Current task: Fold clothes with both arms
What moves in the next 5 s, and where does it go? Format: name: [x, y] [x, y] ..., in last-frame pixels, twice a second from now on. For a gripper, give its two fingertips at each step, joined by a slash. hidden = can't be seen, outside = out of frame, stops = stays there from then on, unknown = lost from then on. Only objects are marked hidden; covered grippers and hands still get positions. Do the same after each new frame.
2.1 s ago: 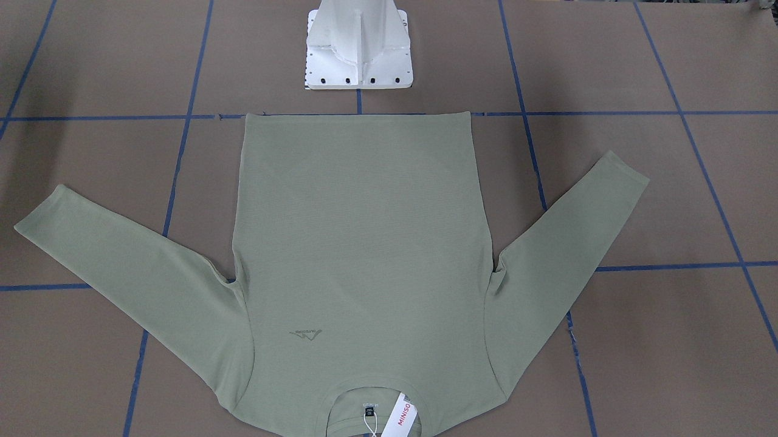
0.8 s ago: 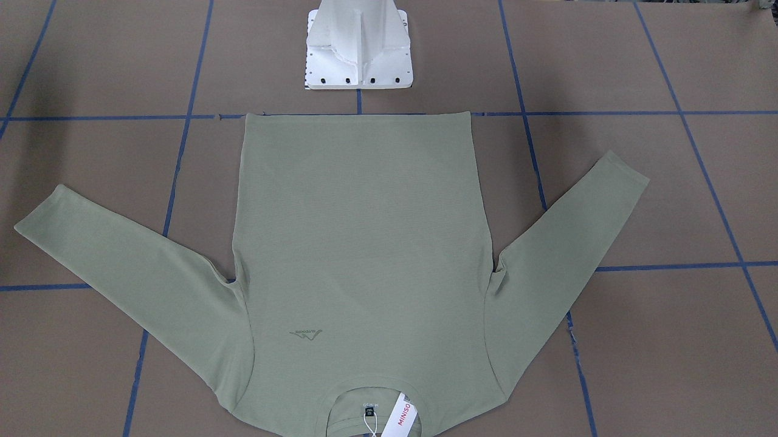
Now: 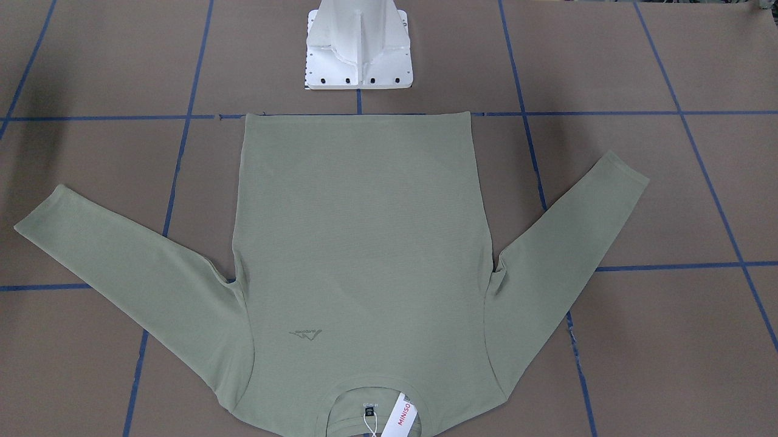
robot's right gripper: outside outside [30, 223]/outside [39, 223]/[6, 225] [39, 225]/[9, 227] [42, 233]/[12, 235] [42, 233]/[13, 235] [42, 232]/[13, 234] [39, 233]/[21, 234] [37, 231]/[36, 231] [46, 219]/[45, 220]

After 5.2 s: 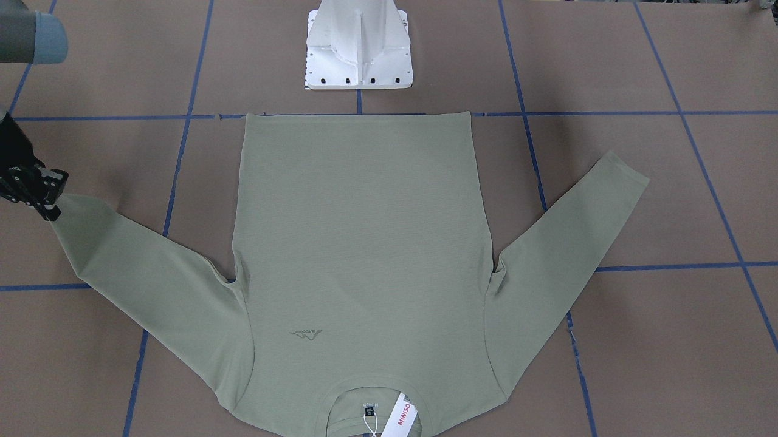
green long-sleeved shirt: [360, 278] [369, 278] [377, 279] [382, 279] stops
robot's left gripper: outside outside outside outside outside outside outside outside/[731, 172] [707, 176]/[664, 153] [645, 168]/[607, 149] [627, 167]/[592, 150]
robot's right gripper: [54, 218]/[53, 218] [156, 240]/[154, 240] [343, 280]/[342, 280] [426, 273]/[425, 272] [450, 264]/[449, 263] [477, 264]/[450, 256] [469, 280]/[414, 265] [341, 295]/[279, 290] [141, 261]/[73, 270] [38, 200]/outside [28, 190]/outside

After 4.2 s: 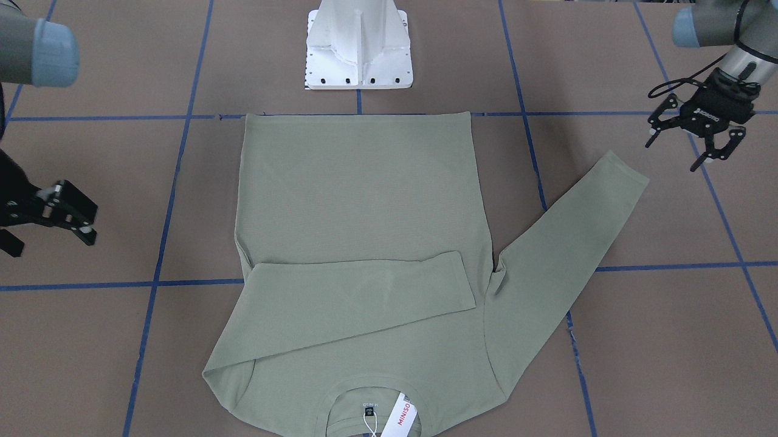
green long-sleeved shirt: [384, 279] [384, 279] [384, 279] [384, 279] [384, 279] [382, 280] [380, 282] [376, 283] [370, 284] [365, 284] [363, 283]
robot's left gripper: [684, 169]/[642, 148] [633, 166]/[596, 149] [626, 167]/[593, 152] [623, 167]/[594, 154] [619, 165]/[599, 156] [611, 163]/[610, 162] [622, 189]/[621, 189] [582, 243]/[581, 242] [494, 289]/[492, 289] [373, 287]/[372, 287] [308, 258]/[306, 257]
robot's right gripper: [80, 236]/[13, 247] [31, 193]/outside [28, 191]/outside [27, 191]/outside [28, 189]/outside [25, 190]/outside [5, 186]/outside outside stops

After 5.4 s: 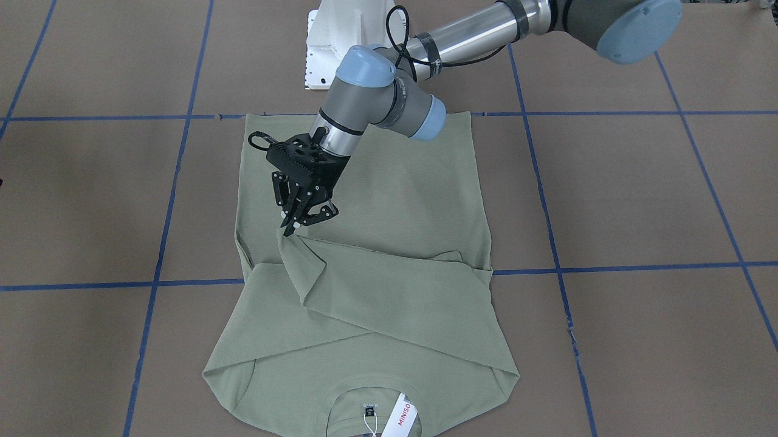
robot's left gripper: [288, 237]/[287, 236] [294, 234]/[267, 213] [361, 256]/[320, 227] [495, 269]/[452, 238] [555, 264]/[513, 230] stops
robot's right gripper: outside [2, 192]/outside [103, 219]/[42, 232] [238, 248]/[181, 255] [317, 269]/[270, 271] [341, 268]/[304, 269] [335, 271]/[304, 272] [332, 275]/[309, 276] [321, 276]/[320, 276] [295, 277]/[295, 277] [246, 283]/[246, 283]

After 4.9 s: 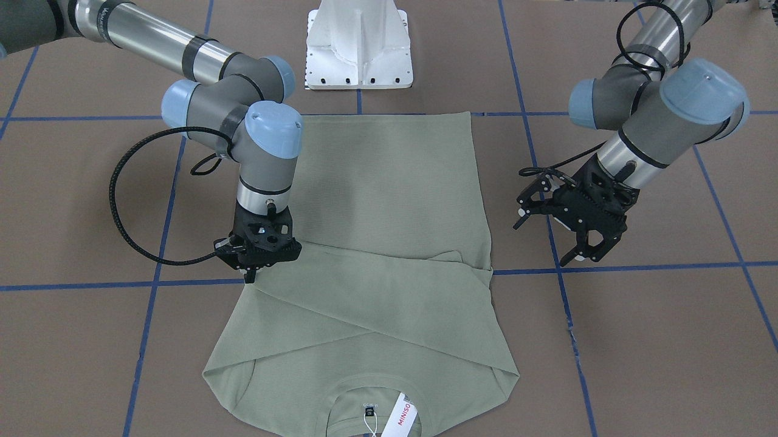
robot's left gripper: [559, 261]/[517, 228] [558, 260]/[516, 226] [553, 245]/[510, 215] [512, 175]/[472, 158] [480, 128]/[450, 121] [475, 121]/[448, 117] [474, 123]/[449, 120] [465, 122]/[453, 121] [456, 115]/[455, 115] [448, 108]/[447, 107] [448, 106]/[447, 106]
robot's right gripper: [251, 280]/[251, 281] [249, 287]/[240, 288] [287, 255]/[246, 259] [270, 170]/[229, 169] [271, 120]/[236, 120] [270, 117]/[235, 118] [270, 117]/[235, 118] [270, 117]/[235, 118] [265, 118]/[235, 115] stops

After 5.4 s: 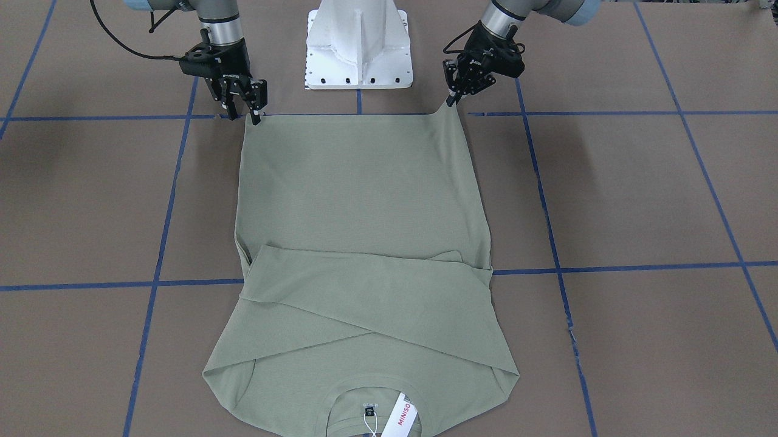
green long-sleeved shirt: [362, 282] [362, 282] [362, 282] [361, 272] [359, 252] [357, 232] [363, 234] [368, 236] [371, 238] stops
robot's left gripper: [449, 107]/[448, 106] [448, 106]/[447, 106] [448, 106]/[447, 106] [448, 105]/[447, 105] [447, 102]/[446, 101] [444, 43]/[443, 42] outside [476, 97]/[474, 96] [511, 190]/[509, 190] [512, 256]/[510, 256] [516, 278]/[515, 278]
robot's right gripper: [256, 127]/[236, 122] [255, 128]/[239, 125] [257, 127]/[241, 124] [257, 128]/[254, 127] [248, 126]/[247, 126] [230, 65]/[230, 65] [222, 34]/[221, 34] [240, 110]/[239, 110] [244, 200]/[244, 200] [247, 285]/[247, 285] [230, 310]/[230, 309]

